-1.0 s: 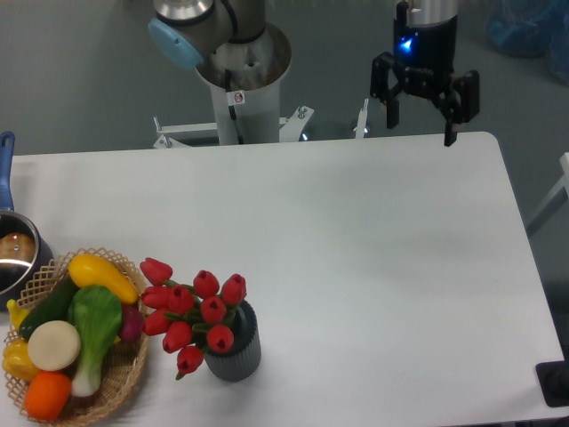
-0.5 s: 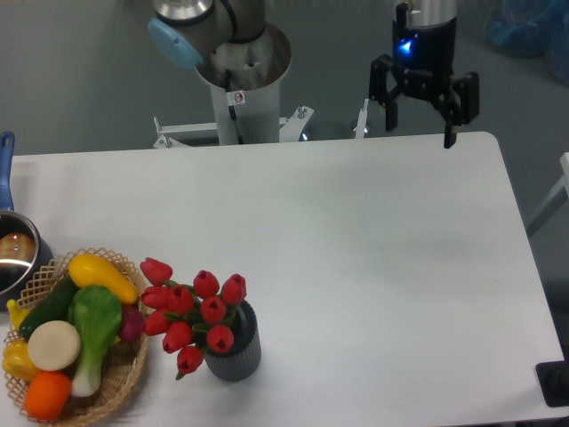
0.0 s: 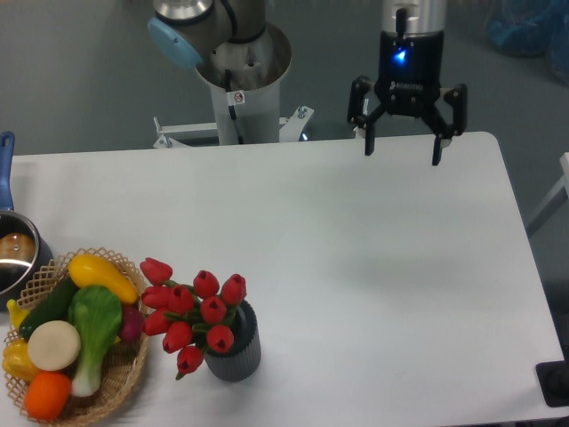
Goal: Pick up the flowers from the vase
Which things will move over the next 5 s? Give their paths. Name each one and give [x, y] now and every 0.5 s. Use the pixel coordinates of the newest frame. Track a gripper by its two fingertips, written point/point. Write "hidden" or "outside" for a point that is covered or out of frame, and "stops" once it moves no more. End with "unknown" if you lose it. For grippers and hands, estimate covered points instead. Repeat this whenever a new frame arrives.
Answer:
gripper: [432, 160]/[370, 151] [410, 189]/[348, 179] [377, 218]/[318, 201] [319, 250]/[266, 224] [290, 271]/[241, 236] [276, 279]/[230, 241] [282, 298]/[236, 258] [270, 319]/[228, 276] [252, 319]/[214, 275] [238, 322]/[201, 277] [235, 327]/[199, 282]

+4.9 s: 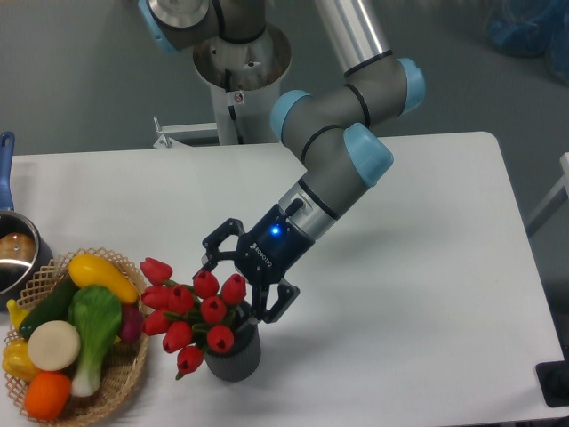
red tulip bouquet: [197, 318] [197, 318] [191, 312] [189, 305] [195, 300] [204, 285] [211, 269] [203, 246] [202, 226] [216, 205] [260, 199]
dark grey ribbed vase: [230, 342] [230, 342] [227, 344] [222, 344] [220, 338] [223, 334] [224, 330] [219, 326] stops
gripper: [235, 327]/[199, 281] [231, 330]/[198, 287] [223, 326]/[200, 297] [215, 319]/[205, 306] [217, 317]/[210, 308] [225, 308]/[217, 299] [235, 286]/[225, 276] [217, 269]/[207, 258] [211, 253]/[200, 242] [243, 233]/[230, 222] [284, 225]/[270, 214]

